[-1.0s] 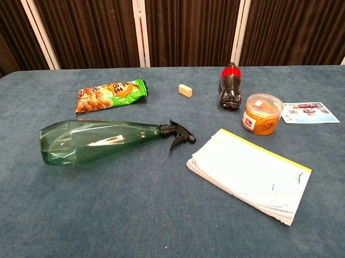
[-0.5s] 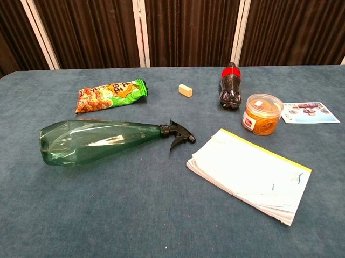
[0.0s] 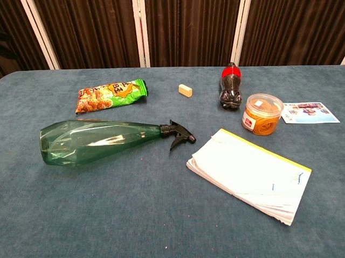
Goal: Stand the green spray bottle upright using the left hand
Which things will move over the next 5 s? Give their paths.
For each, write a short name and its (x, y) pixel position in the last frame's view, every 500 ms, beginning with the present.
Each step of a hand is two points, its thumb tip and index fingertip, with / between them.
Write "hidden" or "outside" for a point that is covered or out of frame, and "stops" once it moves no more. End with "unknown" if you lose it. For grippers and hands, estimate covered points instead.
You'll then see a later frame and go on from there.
green spray bottle: (108, 140) (108, 140) (107, 139) (106, 136) (103, 133) (118, 110) (116, 68) (100, 63) (68, 83) (59, 94) (58, 102)
left robot hand: outside (116, 135)/(147, 94) (134, 144)/(162, 108) (125, 152)/(152, 118) (123, 149)/(143, 123) (142, 120)/(149, 95) (129, 70)/(123, 35) (93, 35)/(95, 22) (61, 56)/(70, 46) (61, 77)/(69, 63) (60, 88)/(67, 71)

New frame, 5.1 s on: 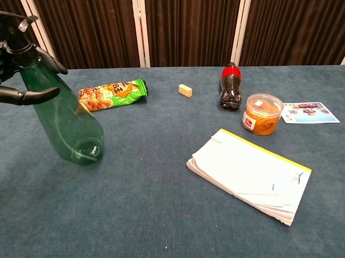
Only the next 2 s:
green spray bottle: (58, 104) (53, 104) (58, 101) (66, 95) (69, 94)
left robot hand: (59, 90)/(67, 73) (54, 89)/(62, 73) (60, 83)/(69, 66) (71, 76)/(79, 54) (55, 82)/(45, 54)

